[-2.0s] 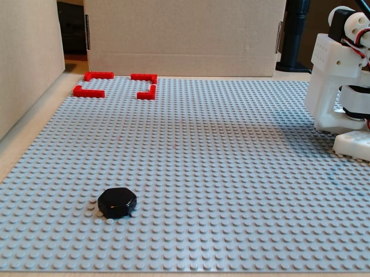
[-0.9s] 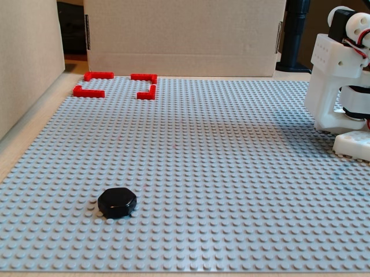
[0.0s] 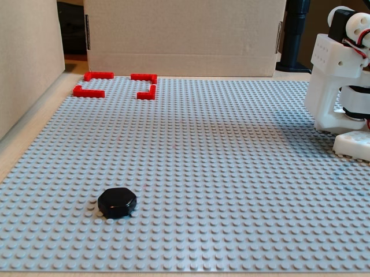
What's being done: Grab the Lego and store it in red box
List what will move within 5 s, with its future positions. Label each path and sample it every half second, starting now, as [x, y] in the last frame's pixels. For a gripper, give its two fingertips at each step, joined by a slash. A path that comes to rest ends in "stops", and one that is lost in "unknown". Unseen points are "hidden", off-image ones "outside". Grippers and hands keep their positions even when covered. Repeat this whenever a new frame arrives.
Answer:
white robot gripper: outside outside outside outside [160, 84]/[137, 70] [140, 113]/[120, 96] [120, 142]/[103, 122] [117, 166]/[100, 143] [119, 188]/[100, 162] [120, 210]/[100, 182] [127, 216]/[107, 190]

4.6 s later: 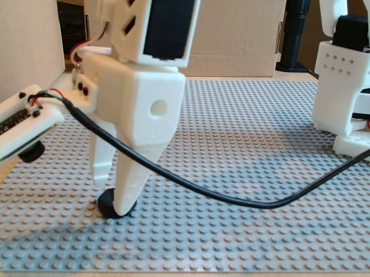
black hexagonal Lego piece: [117, 203] [116, 205] [116, 208] [113, 205] [116, 208] [137, 213] [137, 213] [125, 216] [125, 216] [125, 216] [130, 219]
white robot gripper: [121, 214]/[100, 186] [129, 217]/[109, 191] [136, 220]/[118, 196] [125, 223]/[99, 190] [123, 223]/[109, 201] [78, 36]/[71, 29] [132, 154]/[108, 132] [149, 207]/[123, 179] [150, 208]/[119, 179] [142, 233]/[113, 204] [140, 233]/[119, 211]

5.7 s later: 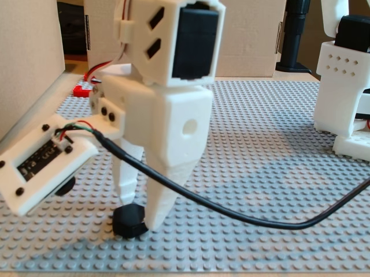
black hexagonal Lego piece: [131, 220] [132, 220] [114, 182] [83, 80] [104, 68] [114, 80] [115, 85] stops
white robot gripper: [152, 230]/[127, 205] [141, 233]/[121, 212] [123, 193]/[105, 173] [84, 86]/[82, 77] [101, 71]/[106, 66] [109, 83]/[117, 78] [123, 68]/[132, 59] outside outside outside outside

